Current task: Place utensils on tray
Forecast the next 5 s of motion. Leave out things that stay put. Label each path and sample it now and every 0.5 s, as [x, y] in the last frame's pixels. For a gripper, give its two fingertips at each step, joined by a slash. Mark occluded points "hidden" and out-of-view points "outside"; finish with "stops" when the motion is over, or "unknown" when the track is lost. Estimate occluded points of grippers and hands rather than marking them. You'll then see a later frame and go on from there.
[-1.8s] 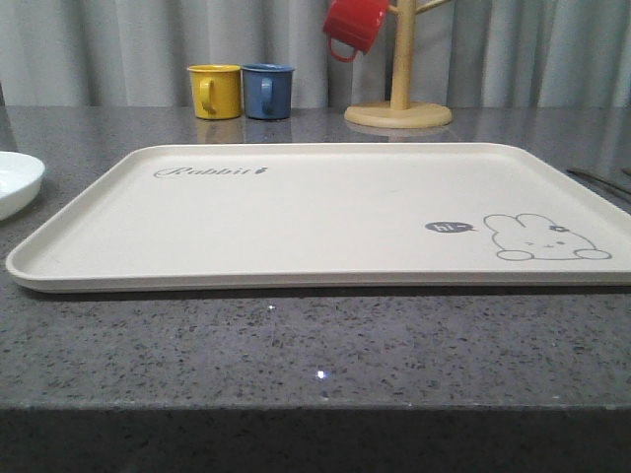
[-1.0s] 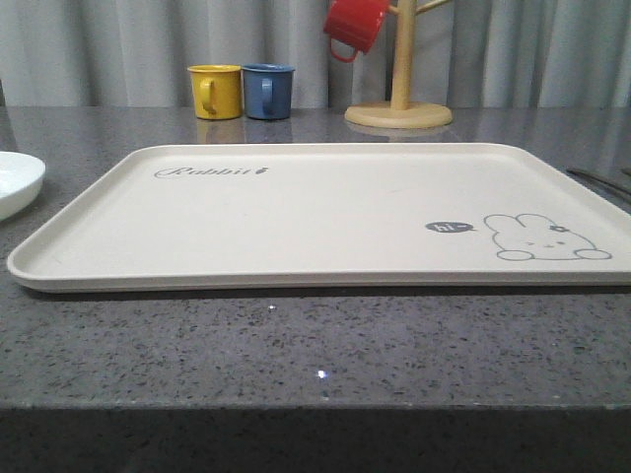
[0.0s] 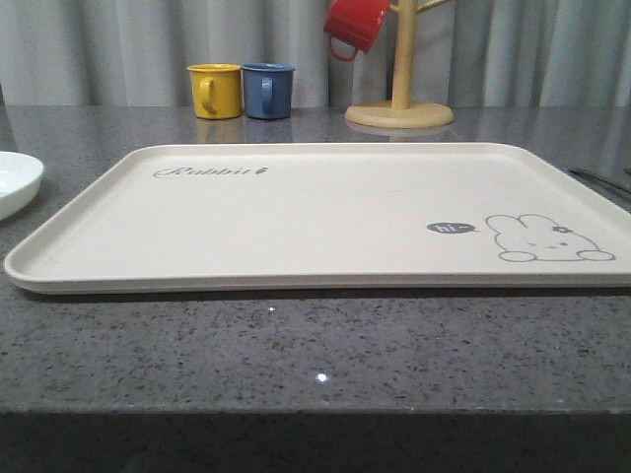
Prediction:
white plate: [18, 183] [18, 183] [18, 183] [18, 183] [19, 183] [20, 183] [11, 177] [4, 114] [78, 52] [226, 65] [232, 161]
left gripper: outside outside outside outside outside outside outside outside outside [295, 68]/[276, 52] [302, 179]/[281, 162]

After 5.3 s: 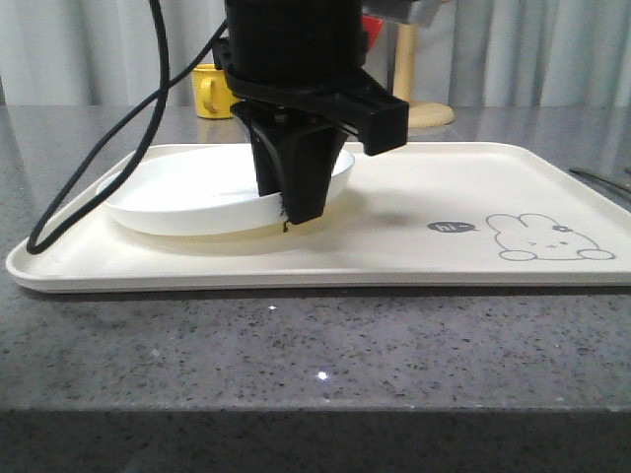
left gripper: [304, 220]/[280, 200] [339, 229]/[276, 194] [183, 77]/[163, 61] outside outside outside outside outside outside outside outside

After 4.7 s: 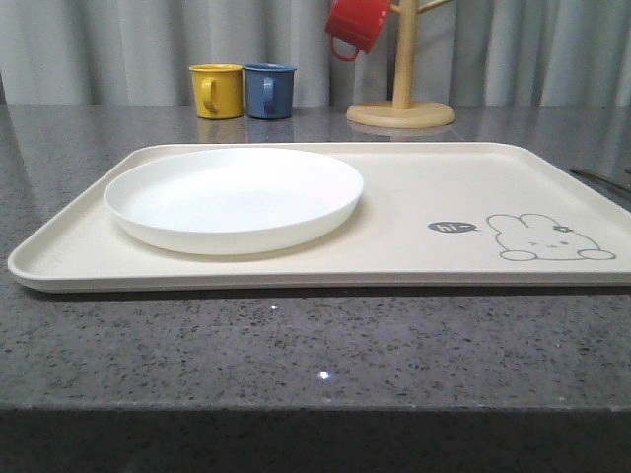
metal fork: [603, 181] [603, 181] [603, 181] [599, 181] [592, 89] [514, 130] [435, 173] [417, 206] stops
right gripper: outside outside [611, 203]/[629, 207] [627, 205]/[629, 207] [613, 103]/[627, 106] [516, 134]/[530, 135] [417, 166]/[432, 165] [396, 195]/[411, 194] [385, 174]/[433, 175] [426, 118]/[482, 117] outside

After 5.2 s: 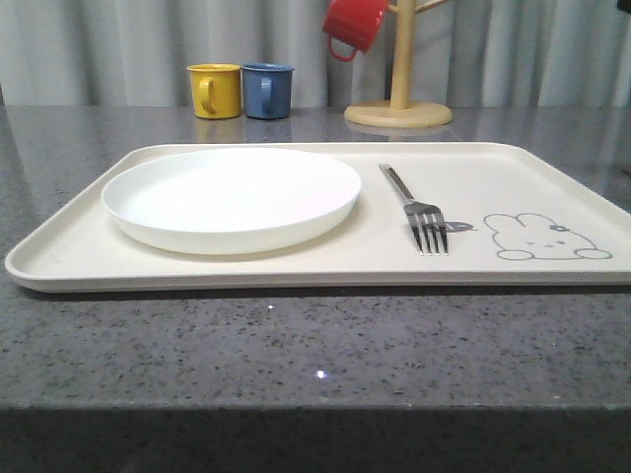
pair of metal chopsticks: [627, 171] [627, 171] [628, 162] [567, 159] [496, 159] [489, 202] [487, 209] stops
right gripper: outside outside outside outside [487, 164]/[508, 168] [478, 206]/[500, 210] [475, 195]/[504, 198] [472, 133]/[522, 135] outside outside outside

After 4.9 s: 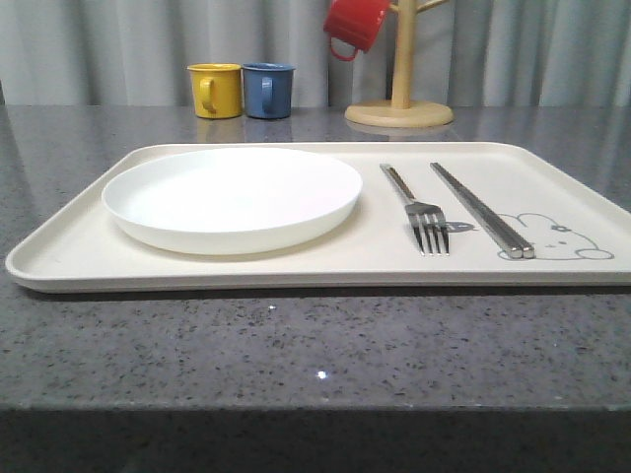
metal spoon: hidden hidden hidden [577, 143] [571, 179] [565, 214] stops
right gripper: outside outside outside [555, 140]/[575, 145] [547, 173]/[567, 177] [539, 206]/[560, 208] [521, 188]/[562, 191] [521, 108]/[550, 112] outside outside outside

